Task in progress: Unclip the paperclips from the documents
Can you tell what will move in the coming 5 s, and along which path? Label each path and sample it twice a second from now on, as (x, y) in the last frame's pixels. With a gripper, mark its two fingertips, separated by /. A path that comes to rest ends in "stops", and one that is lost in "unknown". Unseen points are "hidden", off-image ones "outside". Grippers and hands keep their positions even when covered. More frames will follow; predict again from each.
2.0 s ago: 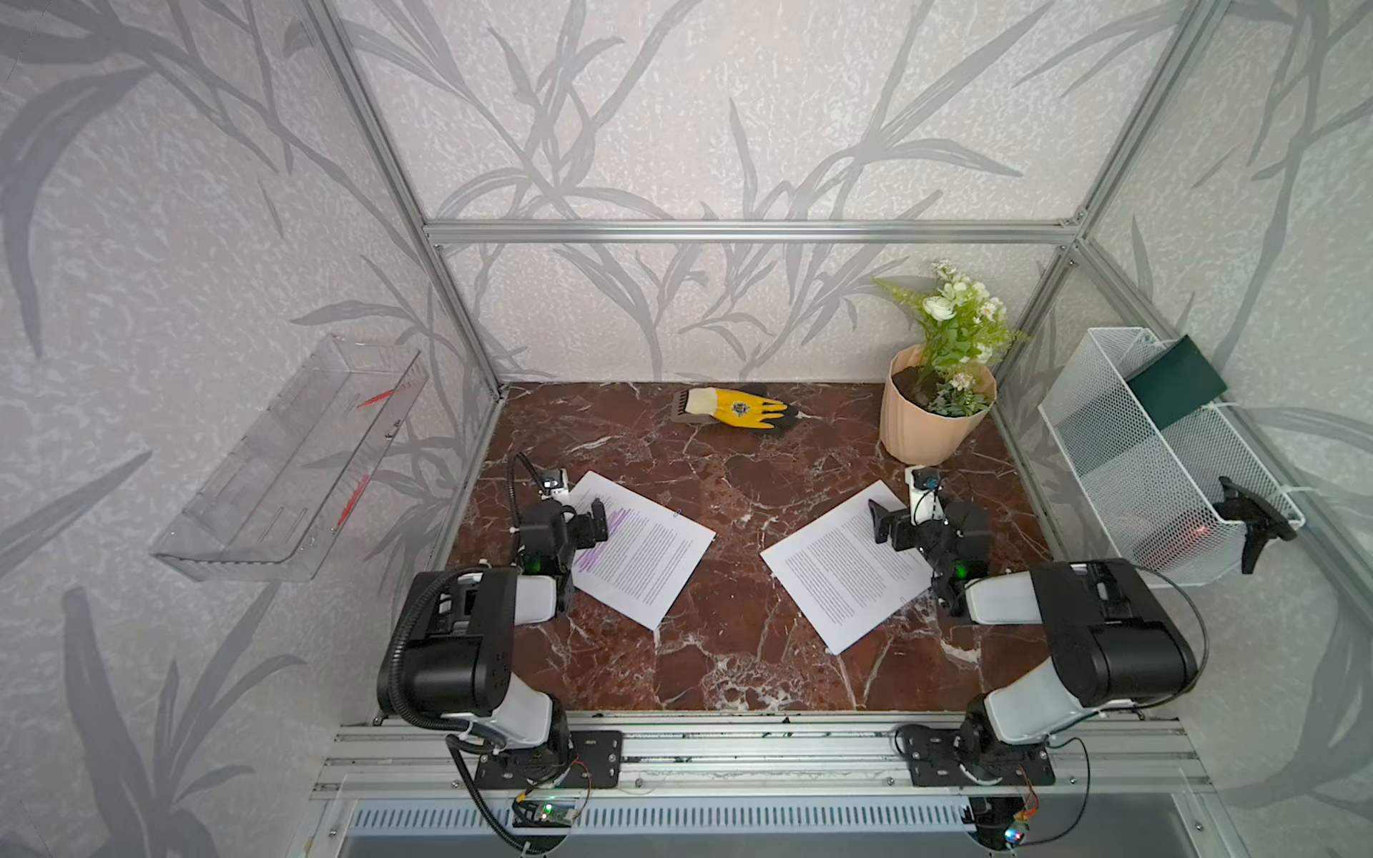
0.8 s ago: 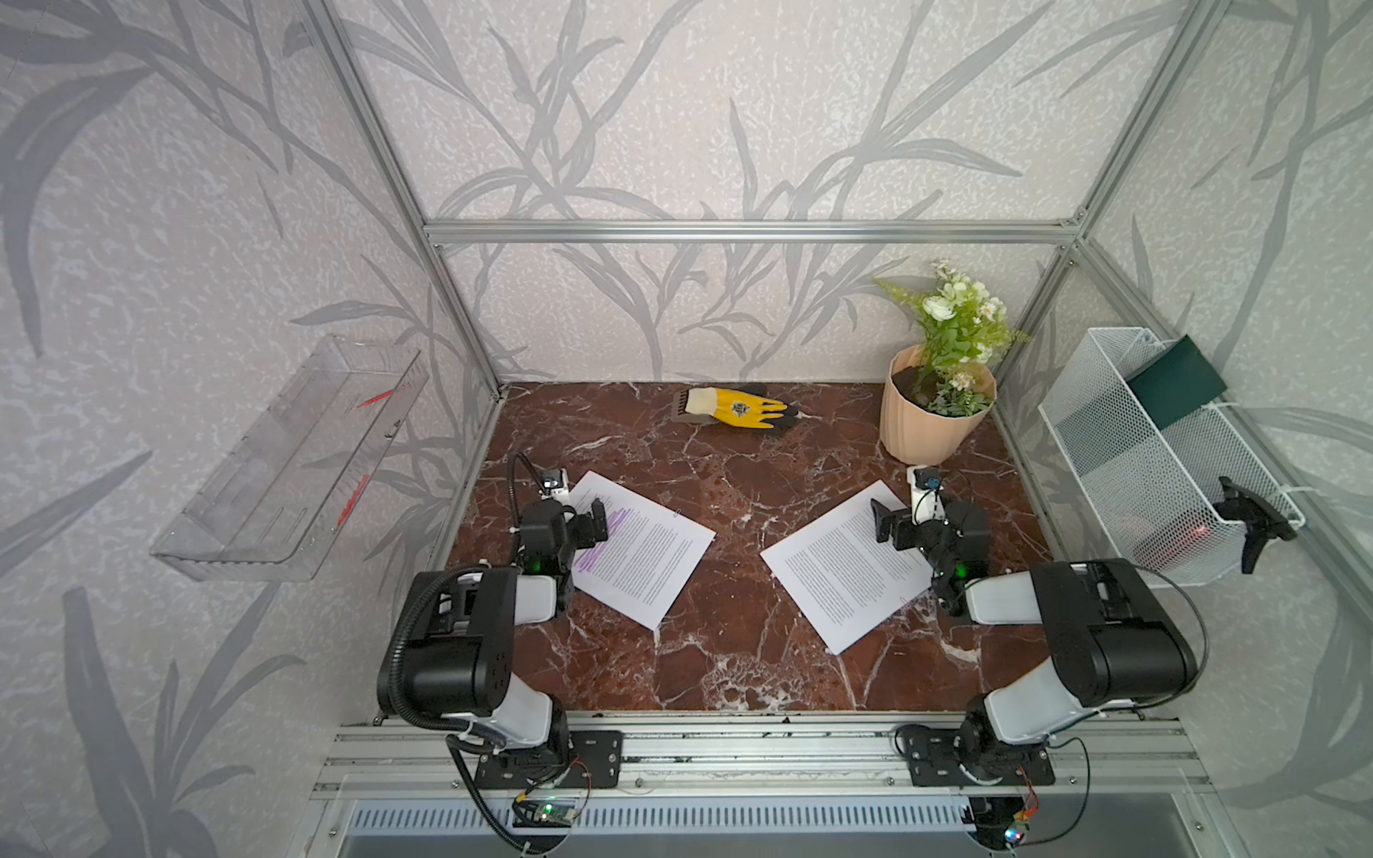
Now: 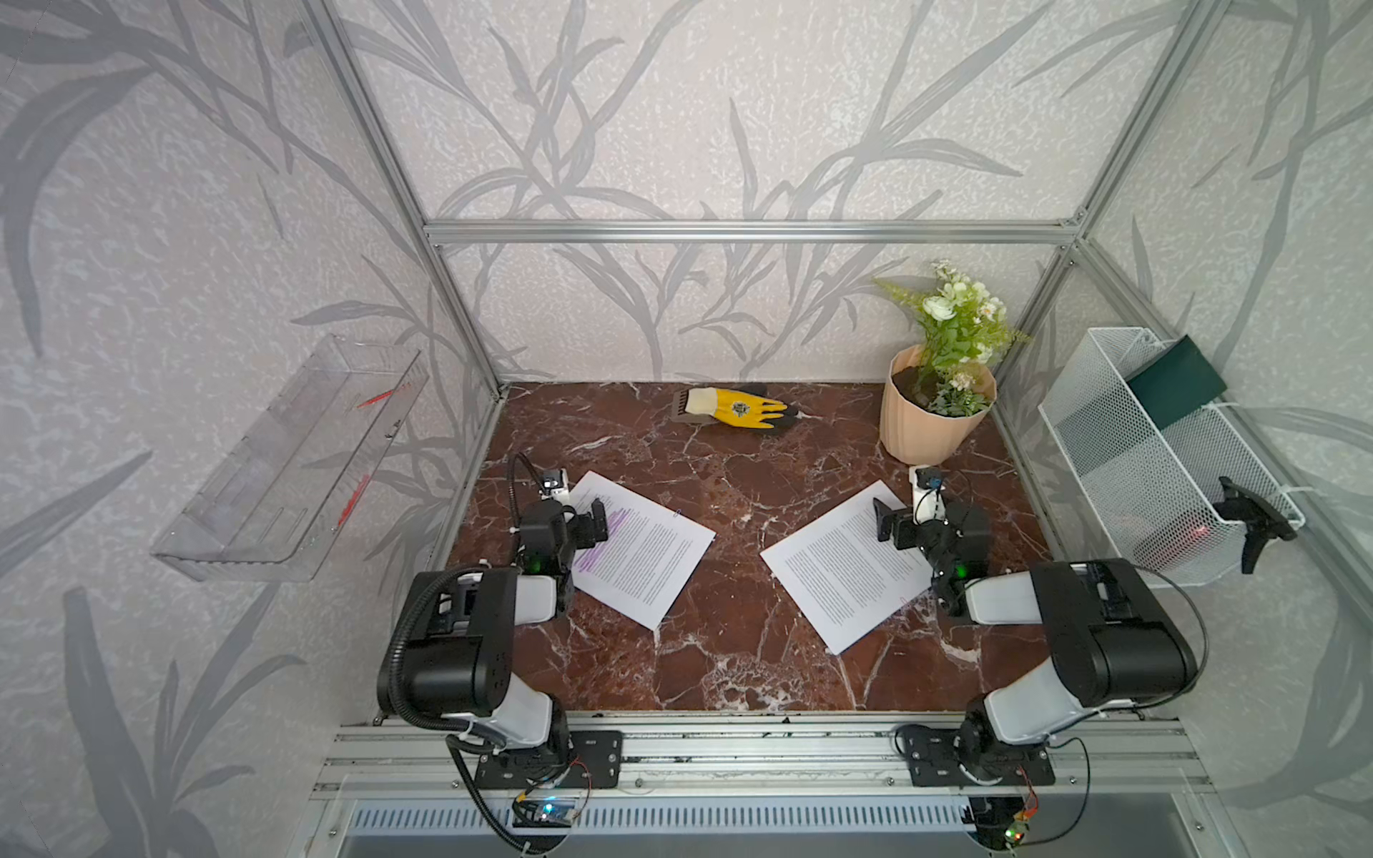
document with purple highlighting: (622, 547) (622, 547) (622, 547) (622, 547) (639, 542) (652, 541) (663, 541) (670, 541) (672, 541) (673, 548) (676, 561)
yellow paperclip: (577, 489) (577, 489) (577, 489) (577, 489) (599, 481) (617, 477) (632, 474) (644, 472) (647, 473) (644, 479) (641, 492)
robot's left gripper: (543, 508)/(595, 503) (543, 508)/(595, 503) (479, 468)/(534, 438) (555, 547)/(591, 508) (591, 554)/(626, 521) (604, 549)/(639, 520) (620, 543)/(654, 515) (626, 542)/(659, 514) (631, 543)/(664, 516) (589, 512)/(626, 481) (578, 587)/(605, 542)
robot's right gripper: (876, 500)/(924, 492) (877, 500)/(925, 492) (834, 441)/(883, 431) (693, 501)/(729, 485) (697, 541)/(734, 530) (722, 526)/(760, 518) (699, 546)/(729, 538) (703, 552)/(726, 553) (714, 553)/(728, 554) (708, 541)/(722, 544) (705, 538)/(716, 543)

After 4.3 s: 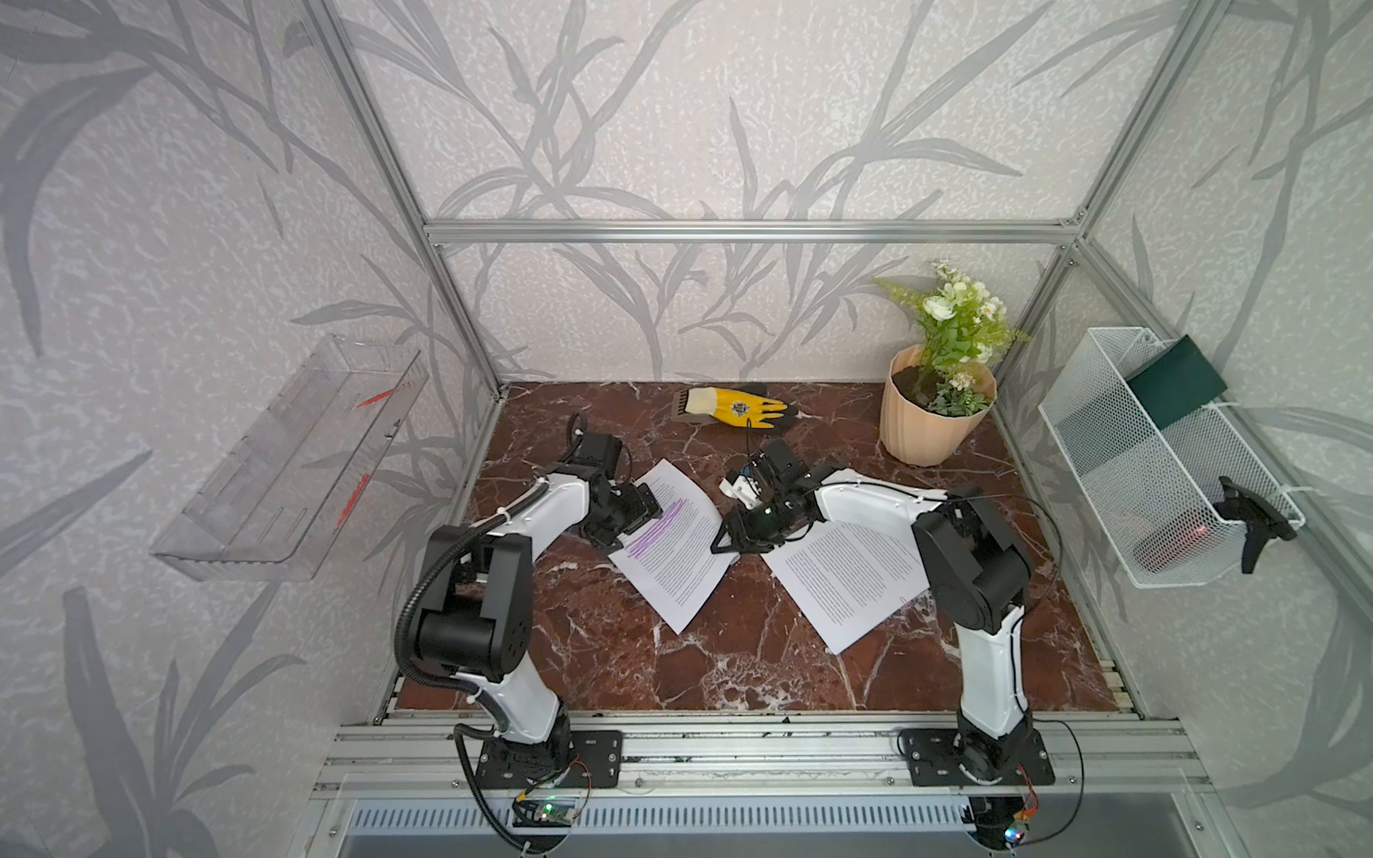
document with purple highlighting: (672, 543) (675, 556) (678, 569) (682, 581) (679, 578) (689, 536) (693, 493) (679, 467) (663, 463) (670, 460) (683, 477)
yellow paperclip: (646, 474) (643, 487) (640, 500) (640, 511) (646, 505) (672, 465) hidden hidden (652, 397) (655, 384) (675, 406)
robot's left gripper: (620, 543)/(658, 515) (565, 541)/(597, 500) (593, 583)/(619, 540) (598, 576)/(621, 534) (594, 574)/(623, 534) (571, 558)/(597, 510) (614, 548)/(614, 498) (649, 522)/(635, 476) (639, 486)/(624, 464) (635, 468)/(633, 460) (640, 500)/(639, 472)
robot's right gripper: (712, 550)/(727, 551) (705, 538)/(718, 542) (699, 538)/(719, 547) (702, 549)/(725, 561) (719, 561)/(720, 561) (706, 516)/(707, 517) (694, 467)/(694, 468) (678, 439)/(678, 440) (679, 442)/(679, 443) (706, 474)/(706, 475) (724, 473)/(724, 474)

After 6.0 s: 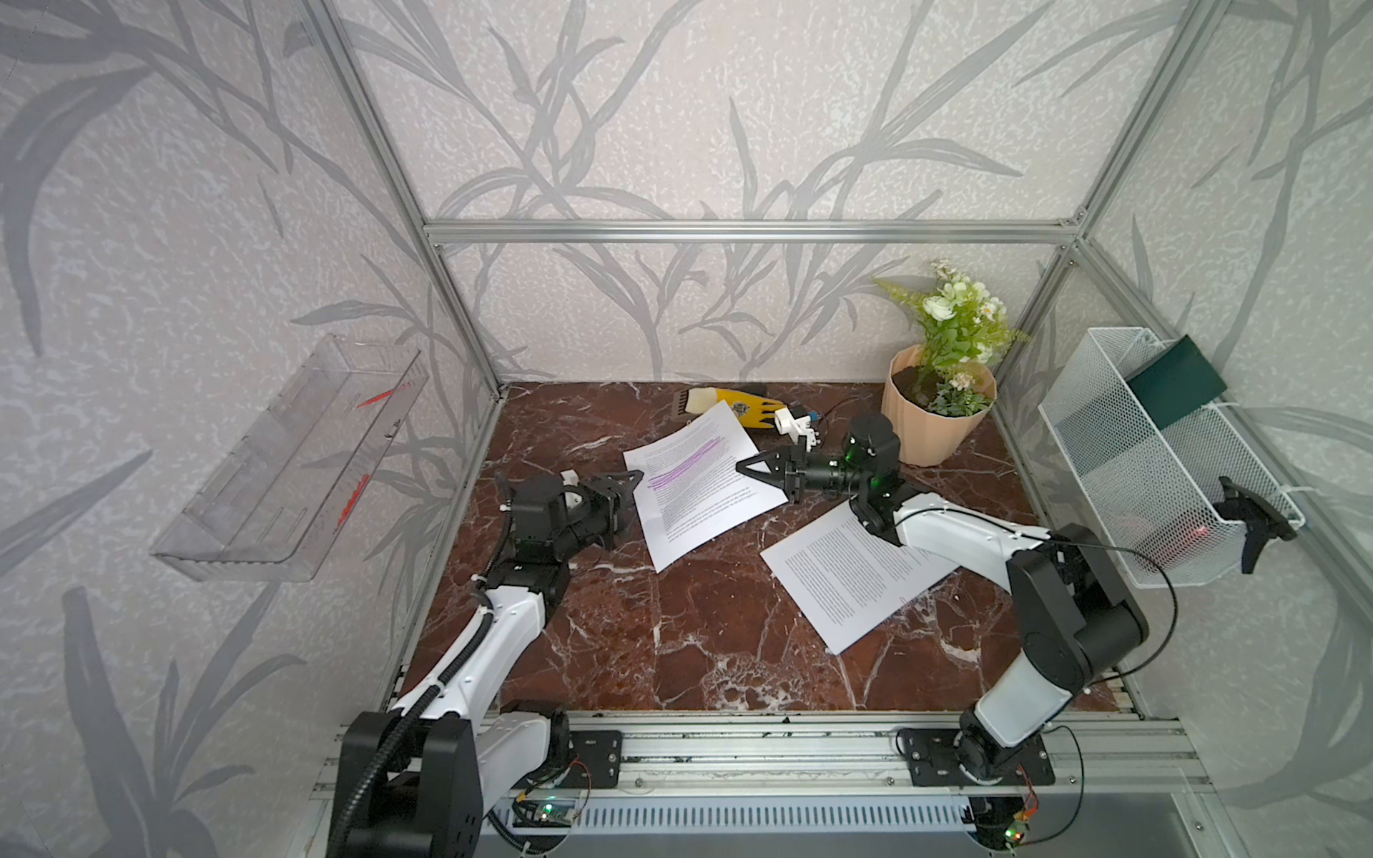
document with purple highlighting: (701, 485) (701, 480) (702, 481) (701, 481) (694, 472) (688, 457) (695, 442) (700, 419) (696, 400) (690, 392) (690, 390)
blue paperclip: hidden hidden hidden (766, 517) (747, 520) (722, 523) (740, 521) (754, 504) (745, 484) (732, 475) (731, 472)
yellow paperclip: (699, 416) (703, 411) (707, 424) (714, 426) (729, 400) (752, 373) (761, 351) (767, 318) (768, 300) stops
robot's left gripper: (640, 499)/(641, 474) (642, 492)/(641, 465) (642, 476)/(642, 474) (643, 454)/(643, 453) (657, 431)/(658, 430) (657, 420)/(657, 420) (657, 396)/(657, 395) (653, 371)/(653, 370) (651, 357)/(651, 356) stops
robot's right gripper: (736, 468)/(736, 469) (734, 463)/(734, 463) (731, 466)/(731, 466) (745, 480)/(747, 494) (769, 469)/(770, 490) (767, 456)/(762, 473) (739, 488)/(731, 495) (756, 498)/(747, 502) (773, 503)/(762, 503) (763, 492)/(752, 491) (749, 486)/(739, 484)

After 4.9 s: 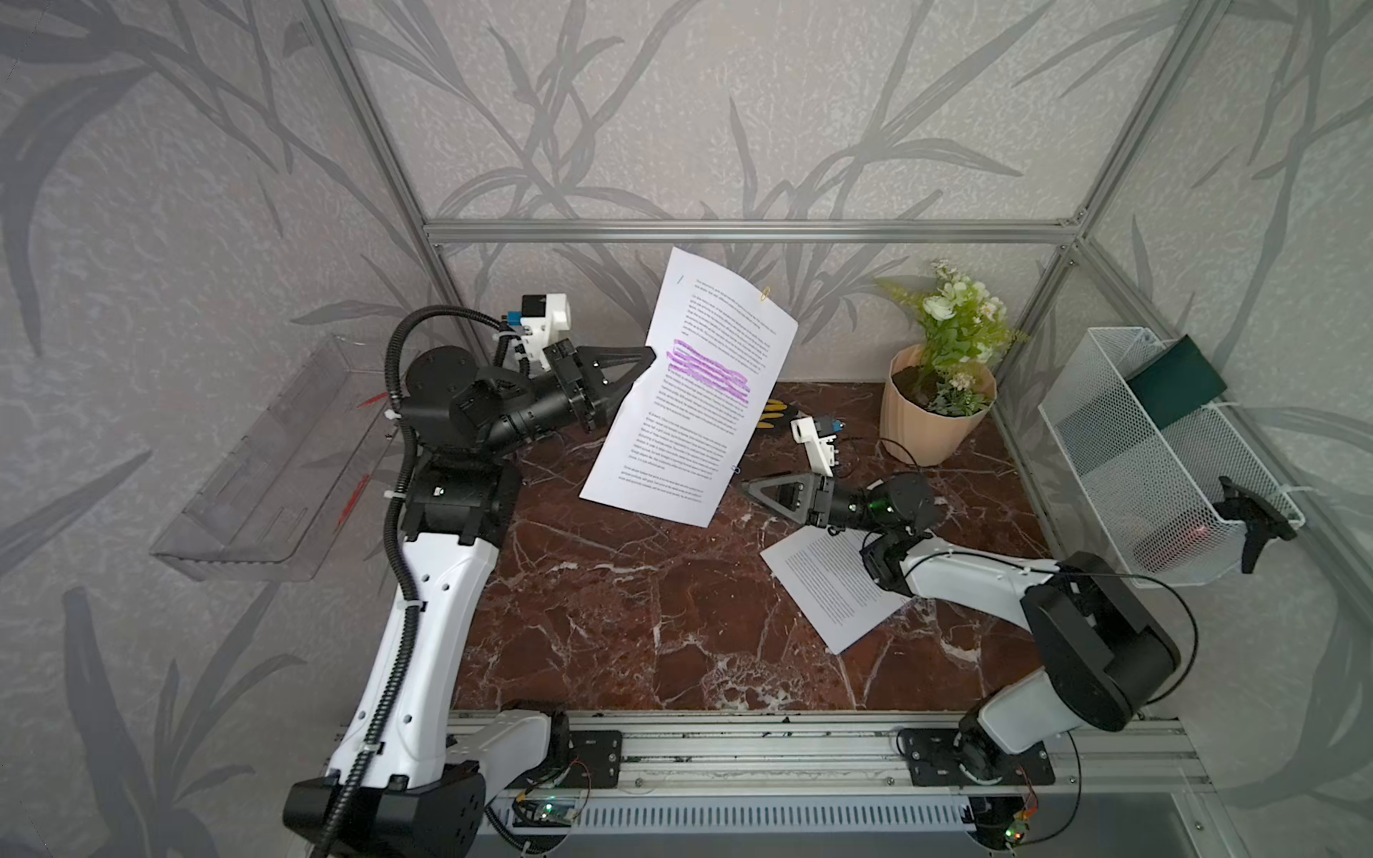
document with purple highlighting: (689, 390) (693, 388) (695, 388) (693, 386) (693, 386) (695, 386) (695, 390) (685, 387) (674, 388) (675, 412) (667, 445)
blue paperclip: (729, 472) (734, 472) (740, 471) (738, 468) (740, 468) (742, 470) (742, 472) (742, 491) (737, 518) stops
yellow paperclip: (764, 296) (768, 294) (772, 290) (768, 290) (770, 290) (772, 290) (770, 294) (759, 291) (747, 295) (748, 323) (737, 358)
robot's left gripper: (650, 354)/(650, 353) (650, 352)/(650, 350) (650, 350)/(650, 348) (650, 350)/(650, 349) (650, 350)/(650, 349) (651, 351)/(650, 350) (651, 353)/(651, 351) (640, 346)/(640, 345) (637, 350)/(636, 348) (640, 369)/(640, 368) (644, 401)/(645, 400)
robot's right gripper: (750, 486)/(740, 484) (744, 487)/(734, 485) (740, 476)/(732, 474) (744, 466)/(739, 465) (745, 469)/(742, 469) (746, 471)/(745, 471) (750, 477)/(749, 477) (754, 495)/(754, 495) (737, 514)/(738, 514) (737, 523)/(738, 523) (742, 526)/(766, 525)

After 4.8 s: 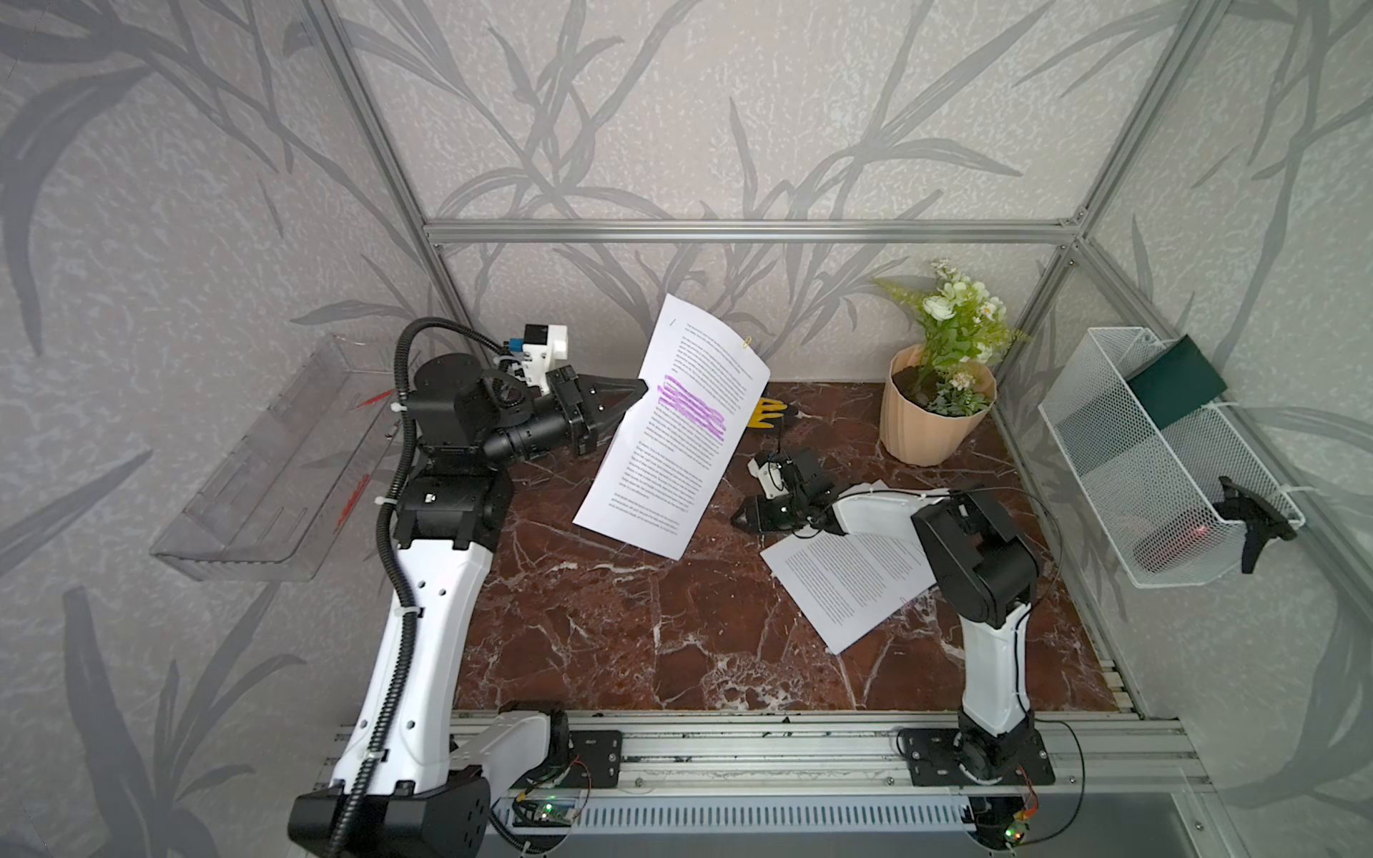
document with purple highlighting: (674, 429) (654, 478) (641, 523) (637, 549) stops
yellow paperclip: (747, 343) (719, 388) (708, 429) (727, 487) (742, 509) (747, 519) (747, 521) (747, 523) (749, 526) stops
robot's left gripper: (643, 387)/(643, 386) (642, 439)/(643, 439) (633, 491)/(635, 492) (642, 519)/(643, 521) stops
robot's right gripper: (733, 521)/(749, 521) (769, 505)/(795, 504) (790, 486)/(816, 494) (774, 492)/(799, 518) (747, 490)/(763, 512) (741, 495)/(755, 514) (741, 514)/(754, 531) (740, 519)/(747, 530) (740, 525)/(745, 532) (742, 529)/(745, 532) (746, 537)/(747, 538)

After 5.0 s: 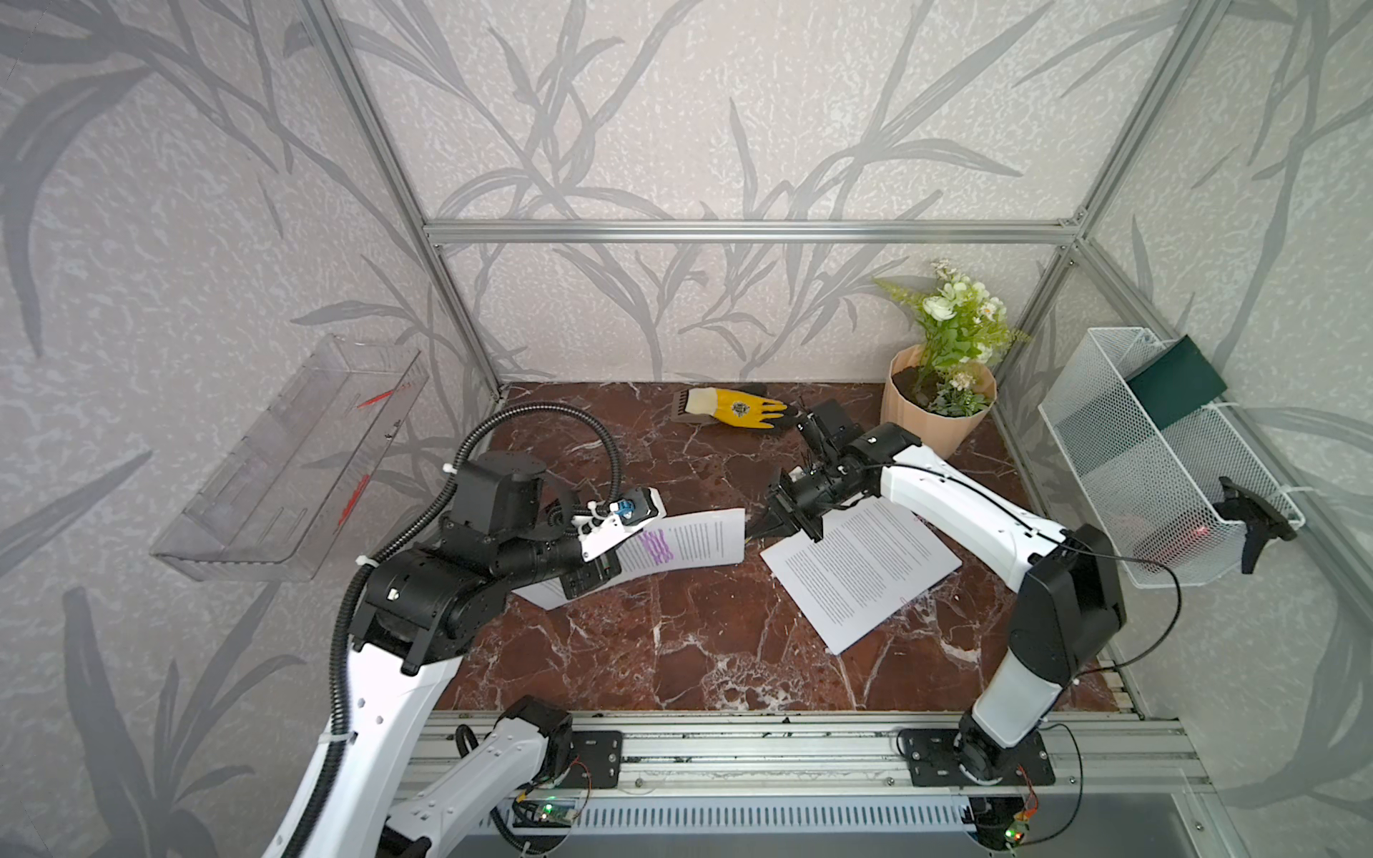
document with purple highlighting: (631, 551) (617, 555) (616, 554) (620, 550) (621, 534) (616, 508) (613, 469) (614, 466) (625, 542) (614, 553) (611, 556)
robot's left gripper: (640, 528)/(641, 531) (629, 529)/(630, 531) (628, 525)/(629, 528) (630, 521)/(631, 523) (630, 508)/(631, 510) (600, 465)/(602, 465) (599, 467)/(601, 467) (588, 419)/(590, 418) (569, 519)/(571, 518) (514, 536)/(570, 527) (612, 437)/(667, 434)
robot's right gripper: (745, 536)/(746, 537) (760, 531)/(761, 532) (757, 515)/(758, 516) (747, 507)/(748, 508) (738, 495)/(761, 503) (747, 460)/(773, 468) (759, 492)/(785, 500) (762, 498)/(789, 507) (761, 500)/(789, 509) (800, 511)/(833, 521) (849, 559)/(883, 578)

